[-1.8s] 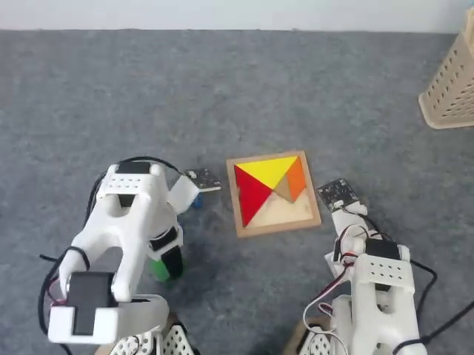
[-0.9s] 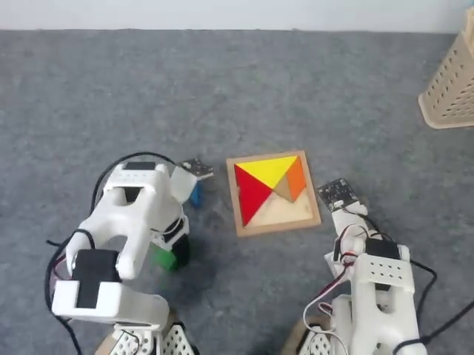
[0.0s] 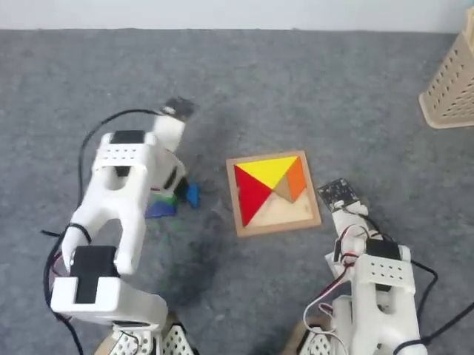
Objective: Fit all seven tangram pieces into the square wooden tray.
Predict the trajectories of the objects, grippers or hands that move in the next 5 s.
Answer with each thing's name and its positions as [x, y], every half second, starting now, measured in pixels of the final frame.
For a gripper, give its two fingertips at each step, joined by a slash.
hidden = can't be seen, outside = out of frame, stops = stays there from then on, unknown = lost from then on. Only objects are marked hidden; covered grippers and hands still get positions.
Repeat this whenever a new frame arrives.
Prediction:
green square piece: [164, 195] [161, 201] hidden hidden hidden hidden [149, 194] [148, 195] [148, 197] [142, 196] [142, 195]
left gripper: [154, 189]/[181, 199] [150, 195]/[175, 207] [148, 194]/[176, 212] [149, 194]/[177, 211] [145, 191]/[174, 208] [141, 188]/[171, 205] [138, 186]/[168, 202] [137, 186]/[166, 201] [137, 186]/[165, 199] [133, 189]/[160, 204] [133, 189]/[156, 201]

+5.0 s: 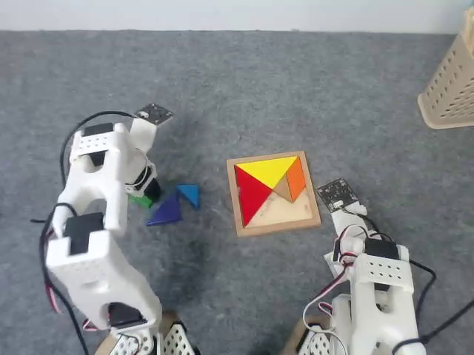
green square piece: [142, 195] [150, 199] hidden hidden hidden [153, 201] [154, 203] [154, 203] [151, 201] [150, 195] [148, 194]
dark blue triangle: [168, 212] [168, 212] [168, 212] [168, 212] [168, 212] [169, 214] [170, 216] [170, 216] [171, 217] [174, 221] [174, 221]
left gripper: [133, 189]/[156, 201] [140, 191]/[161, 203] [143, 193]/[164, 206] [144, 194]/[172, 210] [143, 192]/[173, 209] [143, 191]/[167, 207] [139, 188]/[158, 202] [136, 186]/[157, 199] [141, 190]/[162, 205] [136, 180]/[153, 190] [137, 185]/[158, 194]

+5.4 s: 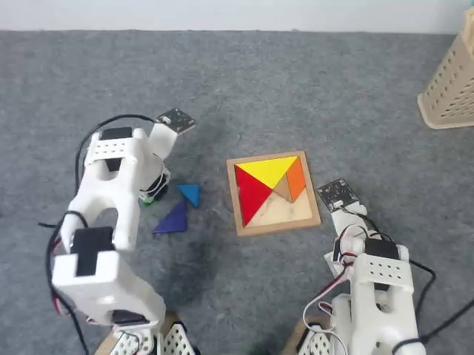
green square piece: [148, 193] hidden hidden hidden [276, 203] stops
left gripper: [139, 187]/[160, 199] [153, 169]/[175, 179] [255, 190]/[276, 203] [263, 191]/[284, 205] [265, 192]/[292, 208] [262, 184]/[285, 198] [257, 178]/[276, 189] [263, 191]/[279, 202] [252, 189]/[268, 199] [207, 183]/[224, 194] [169, 194]/[186, 203]

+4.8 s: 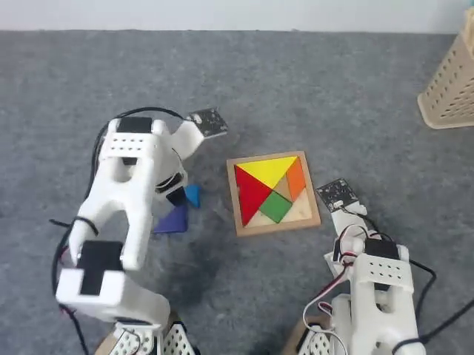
small light blue triangle: [191, 194] [191, 194] [193, 194] [195, 194] [197, 195] [198, 199] [201, 201] [213, 196] [239, 212] [255, 221] [255, 220]
left gripper: [163, 195]/[180, 206] [179, 192]/[194, 198] [183, 190]/[201, 198] [186, 188]/[209, 199] [189, 187]/[214, 201] [191, 193]/[213, 207] [194, 195]/[213, 206] [205, 192]/[224, 200] [231, 207]/[248, 218] [247, 217]/[263, 230] [245, 215]/[261, 227]

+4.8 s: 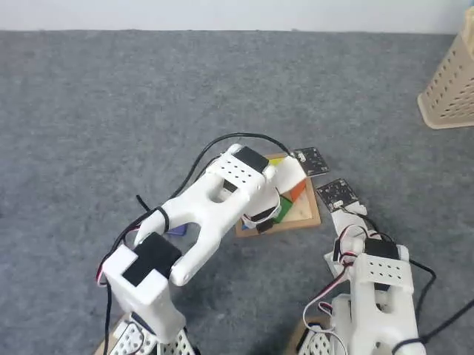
left gripper: [247, 217]/[264, 231] [244, 212]/[256, 220] [249, 213]/[263, 223] [252, 215]/[266, 225] [240, 201]/[255, 211] [229, 187]/[243, 197] [214, 175]/[229, 184] [158, 181]/[174, 186] [75, 214]/[90, 213] [21, 243]/[36, 238] [9, 250]/[24, 243]
right gripper: [347, 253]/[335, 260] [347, 253]/[335, 260] [347, 253]/[335, 260] [347, 253]/[335, 260] [347, 253]/[335, 260] [347, 253]/[335, 260] [347, 253]/[335, 260] [340, 245]/[328, 253] [272, 225]/[262, 236] [203, 217]/[198, 233] [187, 214]/[183, 232]

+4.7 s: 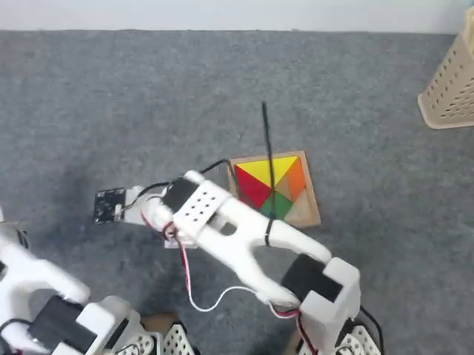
left gripper: [9, 250]/[24, 243] [9, 250]/[24, 243] [9, 250]/[24, 243] [9, 250]/[24, 243] [9, 250]/[24, 243] [10, 250]/[25, 243] [44, 238]/[60, 233] [85, 222]/[102, 220] [111, 213]/[128, 213] stops
right gripper: [186, 219]/[183, 237] [188, 211]/[184, 228] [190, 203]/[185, 220] [173, 209]/[168, 228] [169, 213]/[166, 234] [193, 208]/[190, 227] [214, 217]/[210, 234] [233, 222]/[226, 237] [244, 223]/[233, 237] [240, 230]/[231, 245] [234, 242]/[227, 258]

